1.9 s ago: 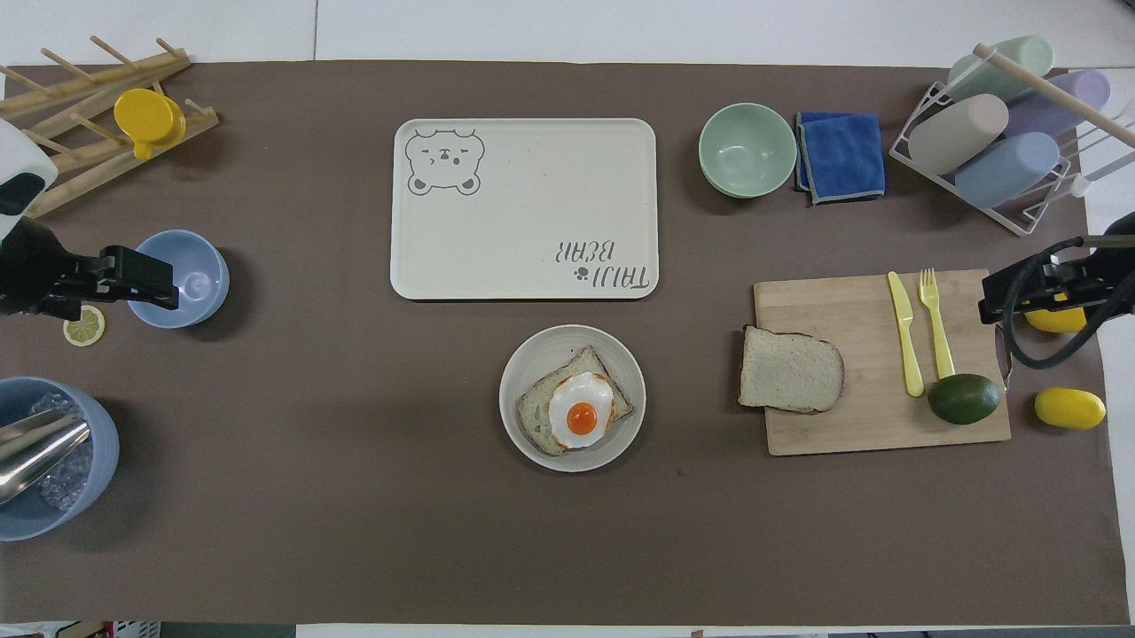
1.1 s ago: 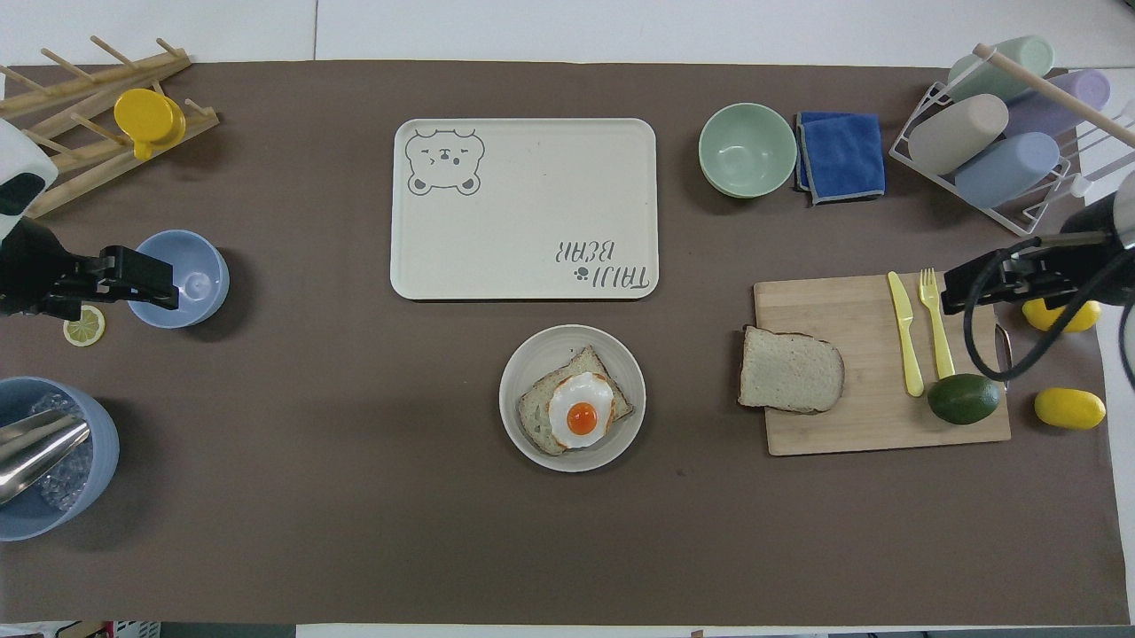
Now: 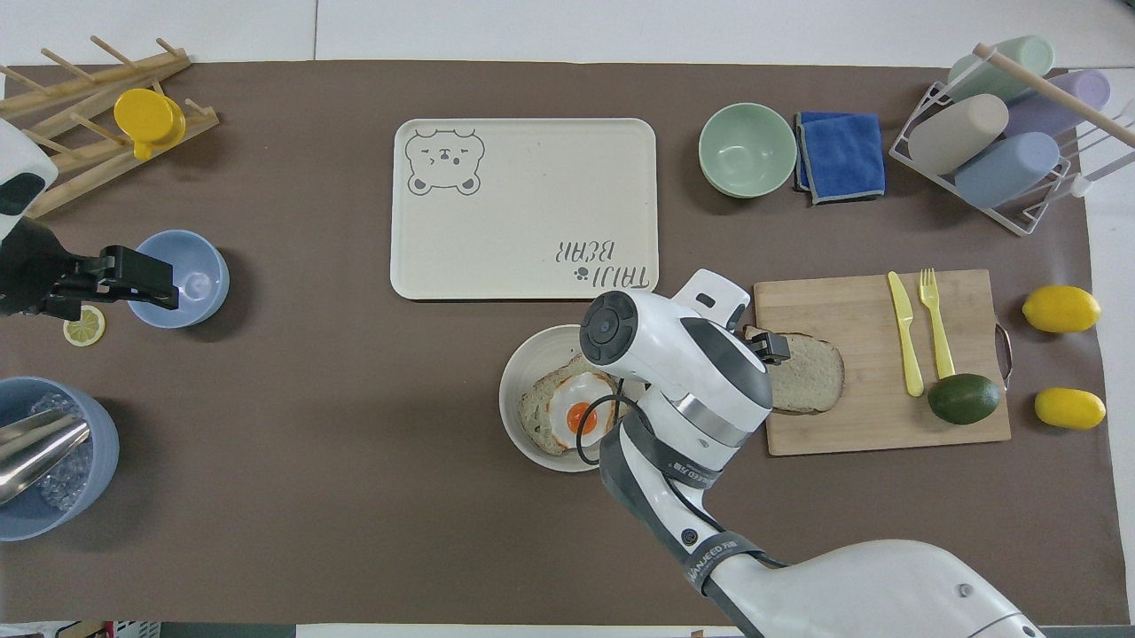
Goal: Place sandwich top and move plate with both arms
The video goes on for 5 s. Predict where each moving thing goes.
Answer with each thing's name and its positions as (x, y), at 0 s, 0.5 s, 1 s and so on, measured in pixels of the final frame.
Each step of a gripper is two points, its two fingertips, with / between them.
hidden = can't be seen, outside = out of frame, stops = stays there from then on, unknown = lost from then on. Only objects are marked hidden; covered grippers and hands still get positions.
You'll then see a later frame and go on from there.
plain bread slice: (791, 370) (793, 370) (802, 368) (759, 361) (627, 386) (576, 398) (578, 383) hidden (578, 383) stops
robot's left gripper: (168, 297)/(76, 309) (168, 297)/(76, 309) (168, 297)/(76, 309) (168, 297)/(76, 309) (168, 297)/(76, 309) (170, 297)/(77, 309) (171, 296)/(79, 307) (299, 304)/(217, 318) (458, 362)/(392, 371) (512, 399)/(456, 407) (518, 407)/(483, 412)
robot's right gripper: (773, 354)/(712, 368) (787, 363)/(729, 377) (775, 371)/(755, 375) (720, 363)/(711, 365) (556, 408)/(551, 410) (545, 402)/(537, 404) (553, 381)/(498, 389) (792, 308)/(704, 298) (980, 331)/(881, 320) (1036, 314)/(940, 311) (1039, 317)/(944, 318)

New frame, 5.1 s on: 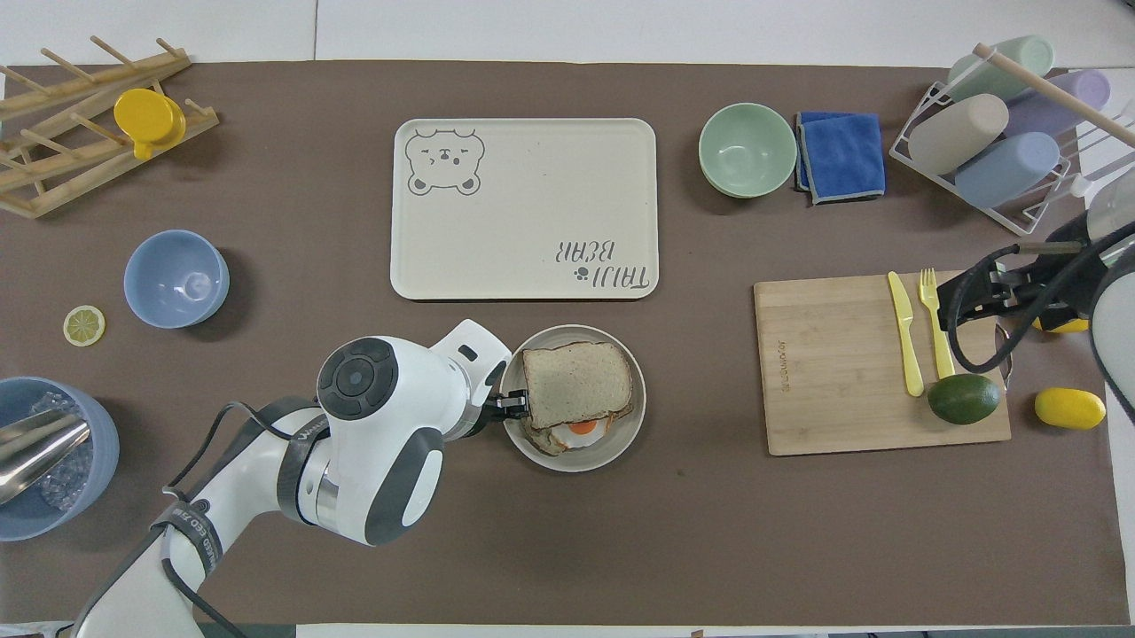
plain bread slice: (578, 383) (578, 382) (576, 367) (496, 236) (495, 176) (511, 167) stops
round white plate: (571, 397) (571, 396) (568, 386) (493, 261) (495, 198) (509, 188) stops
bread slice with fried egg: (575, 402) (574, 402) (569, 394) (495, 268) (495, 205) (509, 195) stops
robot's left gripper: (516, 407)/(487, 411) (510, 407)/(506, 408) (504, 396)/(501, 396) (416, 276)/(413, 277) (424, 206)/(422, 207) (443, 201)/(440, 202) (449, 196)/(418, 207) (317, 171)/(250, 192) (195, 243)/(104, 255) (200, 303)/(111, 314) (152, 285)/(57, 297)
robot's right gripper: (1037, 319)/(941, 321) (1058, 304)/(962, 305) (1086, 300)/(990, 300) (1088, 299)/(991, 300) (1088, 299)/(991, 300) (1088, 299)/(991, 300) (1085, 299)/(987, 300) (1086, 300)/(988, 303) (1088, 317)/(990, 319) stops

